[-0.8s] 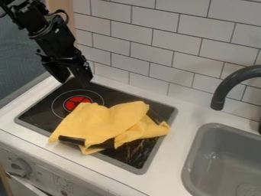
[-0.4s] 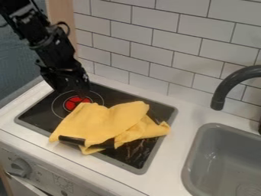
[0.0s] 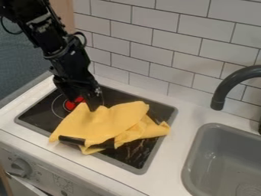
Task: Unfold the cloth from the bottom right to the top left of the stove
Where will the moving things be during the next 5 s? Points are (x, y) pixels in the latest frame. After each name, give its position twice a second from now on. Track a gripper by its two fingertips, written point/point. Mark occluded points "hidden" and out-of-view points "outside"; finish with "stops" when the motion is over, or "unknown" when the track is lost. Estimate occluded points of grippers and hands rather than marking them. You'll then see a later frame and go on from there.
yellow cloth with black tape: (107, 125) (107, 125) (107, 125) (108, 126) (108, 126) (109, 125) (110, 120) (111, 116) (112, 114) stops
black robot gripper: (71, 101)/(93, 110) (76, 117)/(95, 132) (80, 134)/(96, 154) (87, 146)/(100, 160) (96, 153)/(104, 154) (95, 146)/(103, 147) (96, 119)/(102, 120) (96, 93)/(101, 93) (99, 87)/(103, 86) (102, 85)/(106, 84) (100, 82)/(108, 85)

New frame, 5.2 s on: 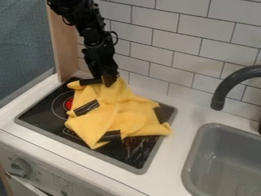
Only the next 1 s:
black robot gripper: (98, 80)/(109, 86) (96, 78)/(112, 87) (96, 61)/(114, 72)

